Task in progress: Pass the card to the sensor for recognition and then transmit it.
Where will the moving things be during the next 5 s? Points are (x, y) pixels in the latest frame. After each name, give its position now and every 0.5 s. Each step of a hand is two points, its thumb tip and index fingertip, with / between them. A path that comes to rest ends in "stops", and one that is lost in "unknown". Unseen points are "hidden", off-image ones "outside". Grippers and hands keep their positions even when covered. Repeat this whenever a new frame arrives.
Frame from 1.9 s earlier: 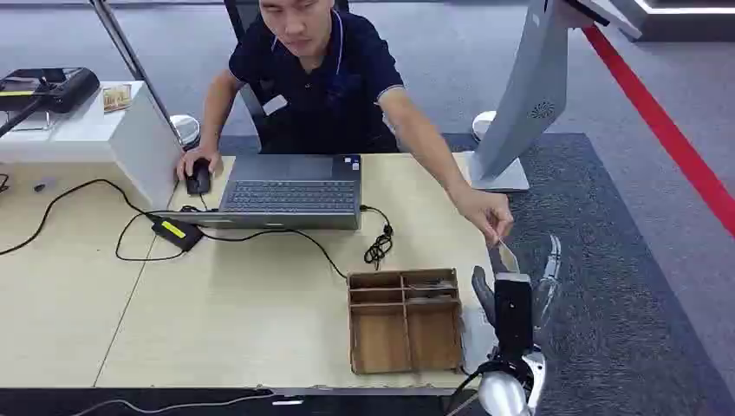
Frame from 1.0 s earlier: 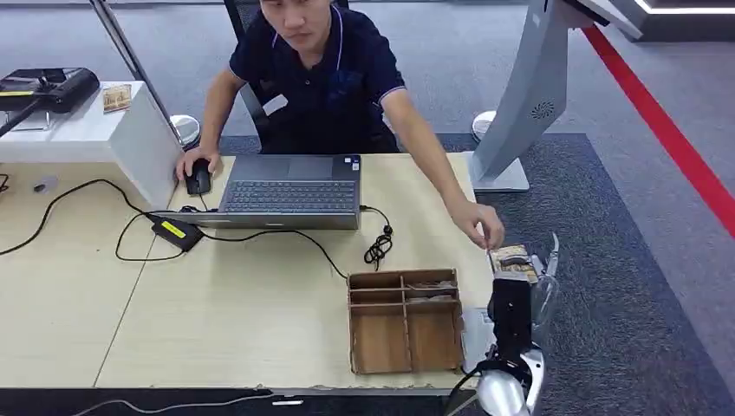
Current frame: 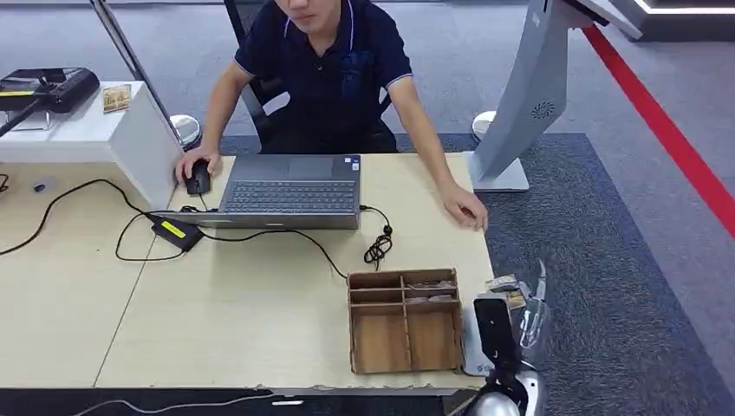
yellow printed card: (506, 293) (498, 316) (491, 326) (486, 328) (484, 287) (477, 251) (463, 236) (459, 209) (456, 179) (408, 135) (341, 97)
human hand on the left: (210, 172)/(187, 177) (210, 172)/(188, 177) (210, 172)/(188, 177) (210, 172)/(188, 178) (210, 172)/(188, 178) (210, 171)/(188, 178) (210, 170)/(187, 177) (211, 169)/(188, 174) (211, 167)/(189, 169) (266, 123)/(250, 138) (323, 88)/(329, 110)
human hand on the right: (467, 223)/(478, 228) (465, 224)/(477, 228) (465, 224)/(477, 229) (462, 230)/(482, 232) (453, 229)/(472, 237) (443, 227)/(466, 235) (435, 226)/(470, 222) (436, 203)/(467, 198) (439, 176)/(462, 170) (402, 134)/(412, 138) (340, 92)/(344, 109)
five-fingered robot hand: (493, 294)/(489, 288) (485, 316)/(484, 309) (478, 327)/(479, 321) (474, 328)/(473, 321) (471, 290)/(468, 283) (461, 255)/(461, 246) (440, 239)/(449, 222) (433, 249)/(459, 219) (429, 267)/(473, 222) (432, 278)/(485, 224) (430, 289)/(473, 227)

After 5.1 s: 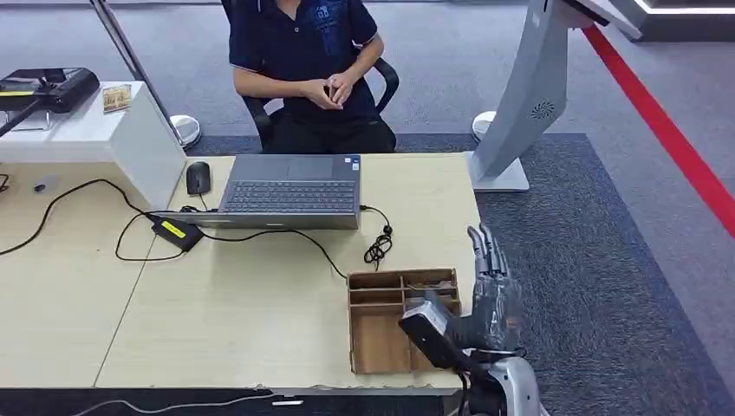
five-fingered robot hand: (428, 292)/(470, 228) (418, 301)/(455, 234) (414, 301)/(448, 237) (412, 302)/(444, 241) (410, 304)/(441, 243) (410, 305)/(437, 243) (411, 305)/(437, 243) (411, 302)/(436, 244) (414, 297)/(429, 256) (417, 294)/(426, 268) (420, 293)/(433, 274)

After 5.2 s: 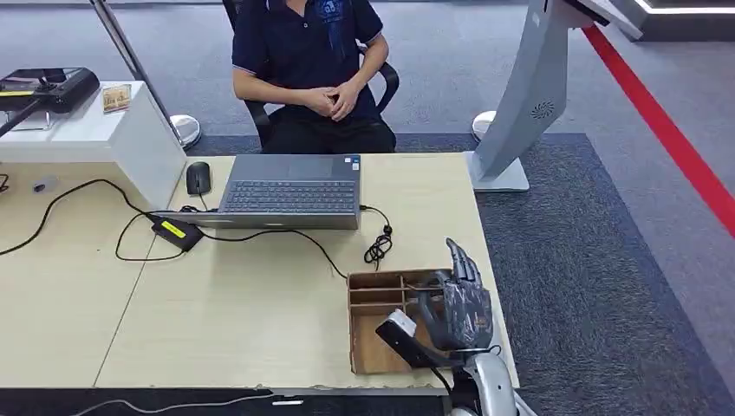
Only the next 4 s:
yellow printed card: hidden hidden hidden hidden hidden hidden (305, 137) (301, 121) (297, 105)
yellow printed card: (428, 287) (428, 288) (427, 288) (426, 284) (441, 261) (460, 235) (479, 208) (400, 162) (320, 115)
human hand on the left: (336, 91)/(336, 113) (336, 91)/(336, 113) (336, 91)/(336, 113) (336, 91)/(336, 113) (331, 101)/(331, 122) (323, 113)/(323, 134) (316, 125)/(316, 146) (309, 113)/(308, 130) (302, 100)/(300, 114)
human hand on the right: (328, 92)/(333, 115) (328, 92)/(333, 115) (328, 92)/(333, 115) (328, 92)/(333, 115) (361, 112)/(371, 136) (402, 138)/(419, 161) (442, 163)/(467, 187) (381, 138)/(395, 157) (319, 112)/(322, 127)
five-fingered robot hand: (421, 293)/(435, 277) (423, 293)/(430, 282) (424, 293)/(425, 286) (439, 288)/(440, 280) (452, 273)/(452, 264) (464, 254)/(463, 245) (477, 236)/(474, 226) (454, 238)/(481, 205) (432, 241)/(487, 185)

